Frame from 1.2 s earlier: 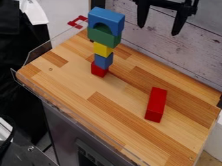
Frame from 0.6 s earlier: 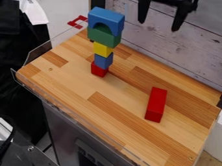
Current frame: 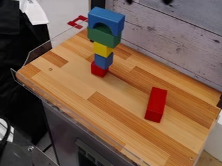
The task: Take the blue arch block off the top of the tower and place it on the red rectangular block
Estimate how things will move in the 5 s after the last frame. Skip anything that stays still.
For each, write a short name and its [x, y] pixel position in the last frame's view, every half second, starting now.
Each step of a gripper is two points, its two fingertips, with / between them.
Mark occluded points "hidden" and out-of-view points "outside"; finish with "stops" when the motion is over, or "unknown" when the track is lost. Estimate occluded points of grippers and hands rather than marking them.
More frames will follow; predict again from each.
blue arch block: [106, 21] [106, 21] [106, 21] [106, 21] [106, 21] [106, 21] [108, 21] [111, 12] [122, 16] [147, 48] [171, 79]
black robot gripper: [129, 3]/[166, 4] [103, 23]/[134, 15] [101, 22]/[128, 13] [99, 21]/[122, 11] [96, 20]/[116, 9] [100, 24]/[116, 13] [103, 28]/[116, 18] [105, 18]/[117, 10] [115, 22]/[129, 16] [137, 53]/[156, 50] [159, 84]/[184, 85]

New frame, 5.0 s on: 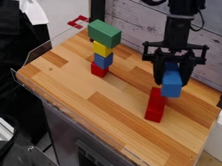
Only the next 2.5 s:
blue arch block: [171, 79] [167, 88] [162, 98] [161, 101] [162, 100] [157, 97]
black robot gripper: [159, 84]/[184, 85] [154, 91]/[178, 95] [150, 99]/[173, 105] [149, 102]/[171, 109] [150, 102]/[172, 108] [146, 98]/[169, 103]

